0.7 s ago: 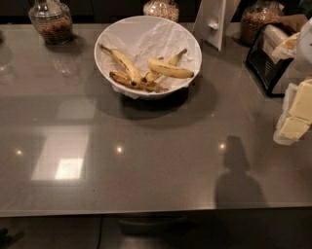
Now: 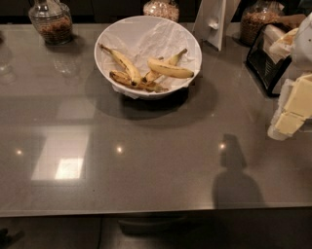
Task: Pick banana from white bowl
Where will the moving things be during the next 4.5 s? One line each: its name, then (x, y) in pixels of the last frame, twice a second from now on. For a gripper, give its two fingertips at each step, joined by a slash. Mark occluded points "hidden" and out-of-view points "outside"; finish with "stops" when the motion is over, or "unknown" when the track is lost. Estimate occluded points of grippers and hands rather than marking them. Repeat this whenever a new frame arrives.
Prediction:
robot gripper with cream fingers: (274, 136)/(271, 53) (246, 113)/(252, 39) (218, 90)/(233, 26) (192, 72)/(213, 18) (170, 67)/(191, 23) (163, 71)/(182, 37) (161, 80)/(178, 47) (159, 85)/(175, 54) (161, 82)/(172, 61) (164, 79)/(170, 66)

